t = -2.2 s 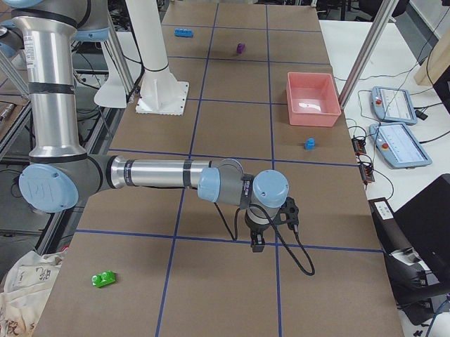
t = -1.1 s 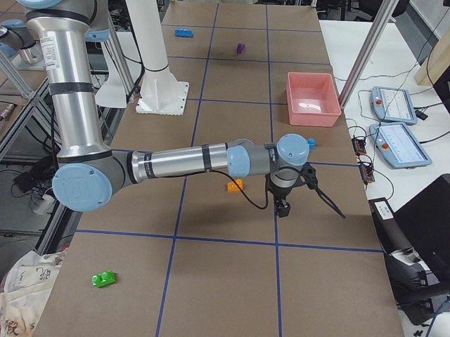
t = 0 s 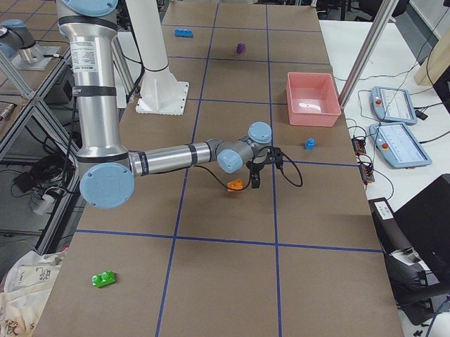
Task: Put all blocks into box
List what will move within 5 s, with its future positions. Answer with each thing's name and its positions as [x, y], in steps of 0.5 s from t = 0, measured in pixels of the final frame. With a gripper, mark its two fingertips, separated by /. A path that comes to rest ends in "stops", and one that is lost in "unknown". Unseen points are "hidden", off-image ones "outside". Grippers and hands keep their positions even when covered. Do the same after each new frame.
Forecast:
orange block: [235, 185] [236, 186] [238, 186] [247, 172] [264, 141] [280, 111] [298, 90] [319, 80] [320, 85] [321, 89] [318, 95]
robot's left gripper: outside/[265, 3] outside/[265, 3] outside/[264, 4] [262, 5]/[262, 9] [259, 10]/[260, 14] [254, 16]/[259, 20] [246, 31]/[255, 36] [241, 38]/[250, 43] [236, 42]/[244, 47] stops
robot's right gripper: [251, 170]/[254, 187] [236, 176]/[238, 193] [237, 181]/[238, 189] [247, 178]/[248, 184] [266, 139]/[266, 146] [283, 104]/[284, 109] [302, 81]/[303, 87] [320, 76]/[321, 82] [322, 81]/[323, 86] [322, 87]/[323, 91] [323, 79]/[326, 88]

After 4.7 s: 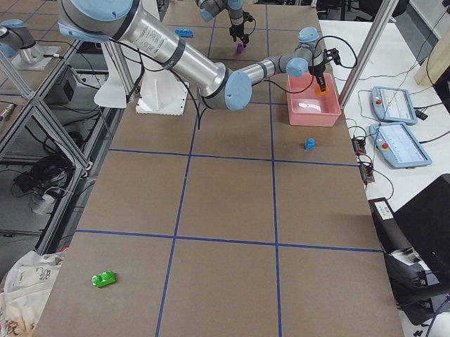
orange block: [321, 91] [315, 99] hidden hidden hidden hidden hidden hidden hidden hidden hidden
purple block: [240, 48] [240, 48] [243, 46] [246, 41] [251, 36] [268, 31] [281, 38] [294, 45] [307, 53] [307, 65] [306, 78]
small blue block: [309, 144] [309, 144] [309, 144] [309, 144] [309, 144] [309, 144] [309, 144] [309, 144] [309, 144] [317, 133] [325, 122]
robot's left gripper: [235, 43]/[244, 48] [237, 45]/[245, 50] [239, 49]/[243, 51] [236, 46]/[240, 48] [249, 37]/[253, 39] [265, 32]/[269, 35] [286, 46]/[291, 48] [300, 52]/[304, 54] [305, 55]/[309, 56] [309, 60]/[313, 62] [311, 68]/[315, 70]
robot's right gripper: [322, 86]/[324, 91] [326, 73]/[330, 85] [336, 70]/[343, 83] [330, 94]/[337, 109] [315, 117]/[322, 131] [309, 130]/[316, 143] [308, 138]/[315, 151] [307, 138]/[314, 150] [305, 137]/[312, 148] [309, 144]/[312, 149] [323, 137]/[326, 142]

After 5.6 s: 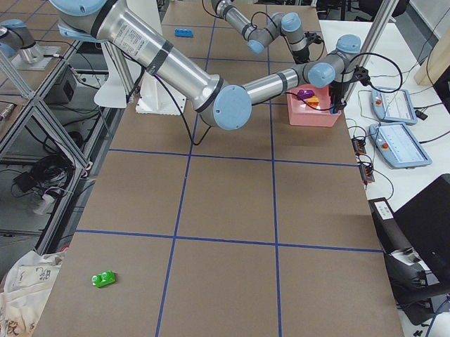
small blue block: [334, 108] [326, 103] [318, 99] [311, 94] [307, 102] [304, 108] stops
robot's left gripper: [305, 74]/[312, 77] [302, 60]/[312, 68] [290, 42]/[296, 51] [270, 28]/[271, 38] [250, 18]/[250, 28] [233, 15]/[234, 22] [221, 10]/[222, 17] [215, 15]/[216, 20] [208, 20]/[208, 26] [200, 24]/[198, 31] [195, 25]/[192, 32]
robot's right gripper: [332, 107]/[335, 113] [328, 97]/[331, 102] [318, 93]/[320, 97] [312, 93]/[313, 97] [311, 83]/[314, 94] [308, 75]/[309, 89] [293, 82]/[293, 96] [272, 104]/[274, 118] [258, 125]/[261, 140] [251, 135]/[255, 150] [249, 137]/[252, 153]

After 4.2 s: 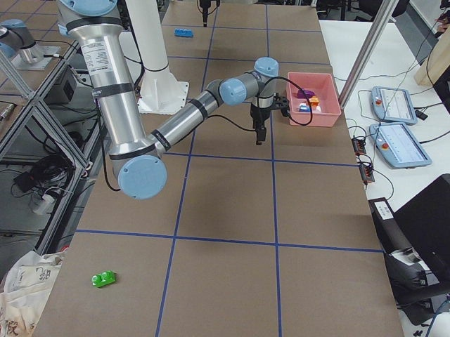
long blue block: [184, 33] [184, 33] [184, 33] [184, 33] [184, 33] [183, 33] [182, 32] [181, 32] [182, 32] [195, 36] [207, 40]
robot's left gripper: [205, 22]/[204, 29] [198, 25]/[196, 31] [194, 26]/[191, 32] [191, 27]/[187, 34] [189, 28]/[185, 35] [188, 30]/[184, 36] [187, 32]/[184, 37] [185, 34]/[184, 36] [182, 33]/[181, 35] [187, 41]/[187, 41] [202, 44]/[203, 43]
robot's right gripper: [254, 130]/[258, 145] [250, 136]/[254, 151] [249, 137]/[252, 153] [248, 138]/[252, 153] [244, 143]/[248, 158] [232, 162]/[238, 179] [226, 177]/[234, 195] [226, 189]/[235, 210] [226, 197]/[235, 219] [226, 205]/[234, 227] [211, 221]/[219, 245]

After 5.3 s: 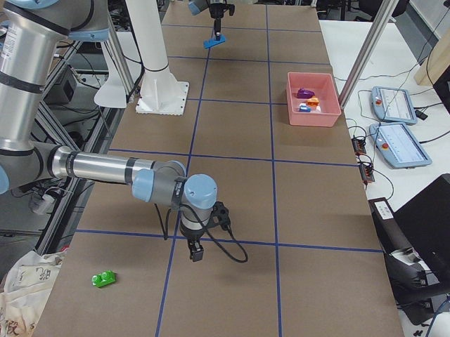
orange block: [312, 103] [312, 103] [312, 103] [312, 103] [312, 103] [312, 103] [312, 103] [312, 103] [317, 103] [321, 103] [323, 104]
long blue block: [214, 42] [233, 42] [248, 42] [255, 43] [262, 43] [282, 55] [303, 69] [309, 77] [305, 91] [303, 100] [303, 100]
green block: [103, 279] [103, 279] [104, 279] [105, 279] [107, 279] [107, 279] [107, 279] [108, 278] [113, 275] [120, 266] [140, 251]
robot's left gripper: [216, 44]/[216, 42] [235, 41]/[236, 40] [254, 42]/[255, 41] [260, 41]/[262, 40] [263, 43]/[265, 42] [283, 52]/[285, 51] [305, 69]/[308, 69] [310, 75]/[314, 75] [315, 75]/[319, 74] [309, 76]/[319, 74] [308, 76]/[319, 74]
robot's right gripper: [188, 231]/[196, 256] [146, 244]/[150, 269] [116, 264]/[117, 290] [105, 271]/[104, 297] [105, 267]/[104, 294] [107, 266]/[106, 291] [106, 266]/[105, 290] [106, 274]/[106, 284] [109, 272]/[109, 282] [117, 264]/[117, 273] [136, 246]/[136, 256]

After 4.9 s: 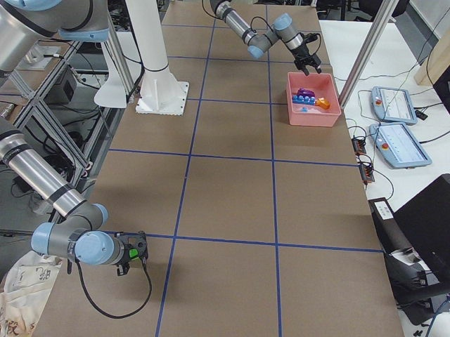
green block: [129, 253] [176, 244] [222, 234] [263, 216] [282, 163] [302, 109] [308, 95] [308, 98] stops
robot's left gripper: [308, 76]/[319, 74] [308, 76]/[319, 74] [308, 76]/[319, 74] [312, 65]/[323, 63] [318, 37]/[327, 40] [306, 22]/[310, 31] [292, 18]/[294, 28] [286, 19]/[286, 29] [281, 15]/[280, 25] [275, 3]/[272, 11] outside/[264, 2]
robot's right gripper: [129, 249]/[130, 259] [163, 248]/[163, 258] [212, 247]/[212, 258] [277, 200]/[277, 211] [304, 134]/[305, 142] [309, 92]/[310, 98] [315, 78]/[316, 83] [313, 86]/[314, 91] [313, 83]/[316, 95] [309, 106]/[317, 119] [300, 153]/[309, 171]

